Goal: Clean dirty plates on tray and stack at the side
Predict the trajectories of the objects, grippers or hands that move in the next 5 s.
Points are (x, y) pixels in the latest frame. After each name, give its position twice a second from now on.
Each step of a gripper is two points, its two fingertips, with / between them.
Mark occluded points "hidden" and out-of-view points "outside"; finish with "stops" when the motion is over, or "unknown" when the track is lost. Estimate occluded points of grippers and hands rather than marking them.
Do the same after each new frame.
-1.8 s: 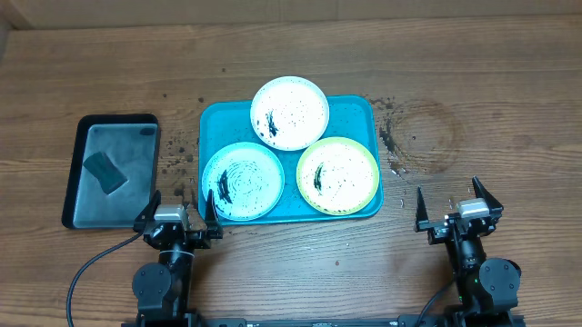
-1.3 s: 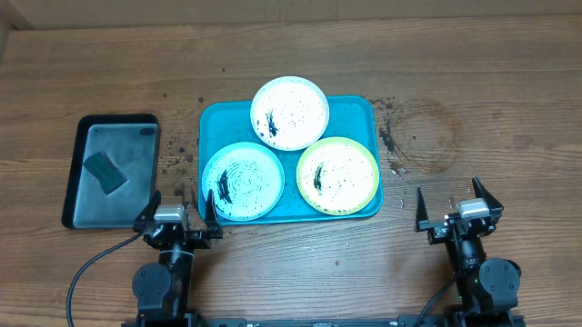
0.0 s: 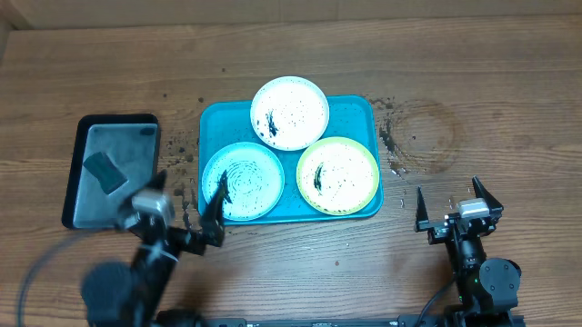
robot's left gripper: (162, 171)/(216, 181) (129, 164)/(174, 143) (81, 186)/(114, 153) (91, 188)/(124, 161) (101, 190)/(130, 168) (106, 191)/(120, 179) (101, 188)/(120, 172) (80, 176)/(110, 151) (88, 166)/(114, 144) (107, 169)/(109, 167) (92, 177)/(123, 153)

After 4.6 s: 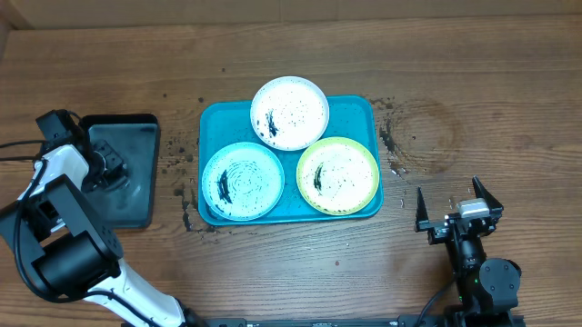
dark green sponge: (108, 172) (111, 174) (110, 174) (112, 177) (115, 178) (104, 162) (94, 145) (95, 132) (96, 120) (101, 121) (111, 138)
robot's left gripper: (109, 171)/(110, 171) (91, 174)/(121, 152) (104, 166)/(110, 162) (111, 187)/(124, 178) (106, 195)/(134, 176) (118, 184)/(118, 184) (93, 148)/(94, 148) (115, 150)/(115, 149) (121, 111)/(121, 111) (96, 111)/(96, 111) (114, 130)/(114, 130)

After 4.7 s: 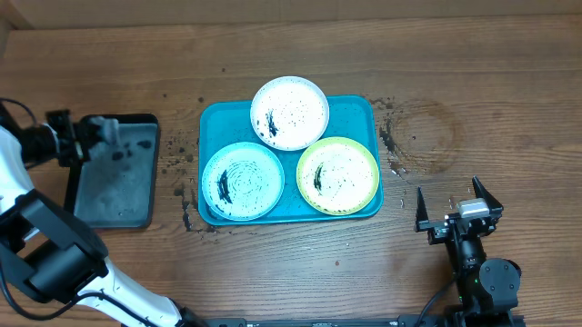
dark green sponge: (106, 131) (115, 144) (110, 143) (112, 164) (95, 136) (159, 153) (235, 177) (248, 182) stops
robot's left gripper: (114, 131)/(114, 130) (101, 130)/(101, 130) (118, 143)/(118, 143) (109, 166)/(109, 166) (85, 128)/(85, 127) (207, 155)/(207, 155) (246, 177)/(247, 176) (239, 183)/(257, 178) (175, 142)/(217, 122) (166, 155)/(211, 133) (166, 157)/(211, 134)
robot's right gripper: (420, 188)/(472, 179) (420, 188)/(472, 179) (420, 188)/(472, 179) (420, 188)/(472, 179) (419, 188)/(472, 179) (420, 188)/(472, 179) (419, 188)/(472, 179) (419, 188)/(472, 179) (420, 187)/(473, 177) (401, 245)/(461, 205) (394, 165)/(433, 99)

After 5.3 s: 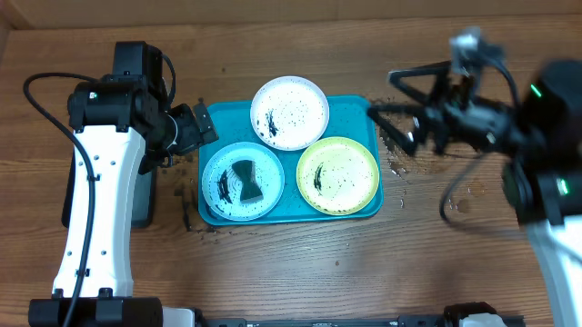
robot's left gripper: (166, 158)/(211, 135) (166, 157)/(211, 134) (168, 156)/(209, 136) (170, 154)/(207, 136) (169, 156)/(208, 137) (187, 160)/(216, 147) (219, 169)/(237, 162) (240, 177)/(251, 172) (242, 181)/(243, 181) (214, 182)/(214, 182) (247, 163)/(247, 163)
robot's right gripper: (367, 107)/(387, 78) (291, 114)/(311, 109) (279, 145)/(294, 142) (274, 161)/(288, 157) (275, 165)/(288, 163) (280, 167)/(285, 166) (282, 167)/(284, 167) stops

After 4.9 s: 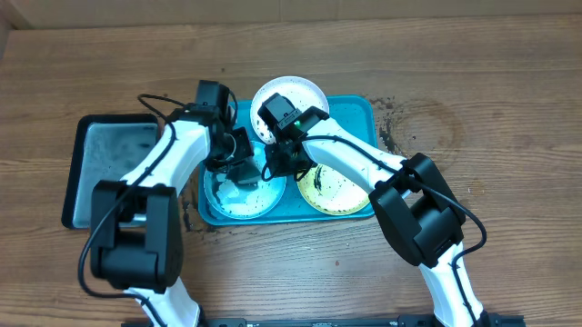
dark green sponge: (246, 174) (227, 179) (245, 182) (233, 183) (198, 175) (148, 136) (121, 163) (116, 173) (114, 178) (117, 176) (119, 175)
light blue plate: (245, 180) (244, 180) (243, 180) (243, 180) (241, 179) (244, 173) (248, 146) (239, 142) (236, 135) (262, 145) (403, 96)
robot's left gripper: (246, 160)/(246, 160) (213, 176)/(213, 176) (244, 174)/(244, 174) (229, 192)/(229, 192) (192, 168)/(193, 168) (120, 130)/(120, 129) (114, 155)/(114, 155) (107, 170)/(107, 169) (104, 172)/(104, 172) (107, 171)/(107, 171) (108, 171)/(108, 170)
robot's right gripper: (283, 169)/(285, 169) (283, 170)/(285, 169) (282, 171)/(284, 170) (282, 171)/(284, 171) (282, 171)/(282, 171) (282, 159)/(282, 159) (282, 133)/(282, 133) (266, 134)/(266, 134) (251, 130)/(251, 130) (294, 123)/(294, 123) (453, 108)/(453, 108)

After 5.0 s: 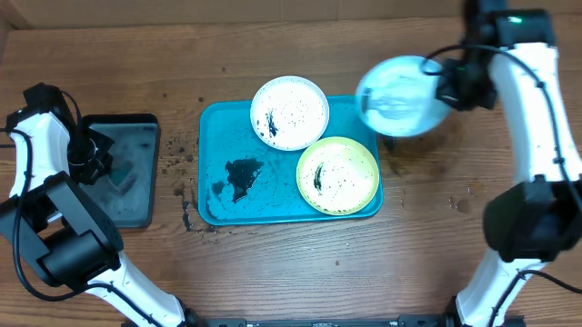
dark green sponge: (119, 175) (121, 175) (124, 175) (130, 173) (133, 171) (135, 170) (160, 155) (217, 146) (225, 154) (233, 156) (245, 153)
light blue plate: (403, 96) (416, 120) (425, 136) stops
white plate: (289, 113) (289, 113) (289, 113) (289, 113) (286, 114) (284, 115) (251, 147) (246, 156) (246, 156) (246, 155) (248, 152)
robot's left gripper: (108, 171)/(108, 170) (109, 171)/(109, 171) (113, 166)/(113, 165) (119, 163)/(119, 163) (121, 161)/(121, 161) (124, 159)/(124, 158) (146, 136)/(146, 136) (214, 136)/(215, 136) (221, 142)/(221, 142) (228, 143)/(228, 143) (242, 138)/(242, 138)
robot's right gripper: (453, 108)/(453, 108) (447, 134)/(472, 148) (363, 107)/(396, 115) (310, 107)/(341, 104) (317, 107)/(332, 106) (319, 113)/(322, 113) (283, 142)/(283, 142) (281, 145)/(292, 143) (280, 138)/(285, 136) (285, 141)/(285, 141) (289, 145)/(289, 145)

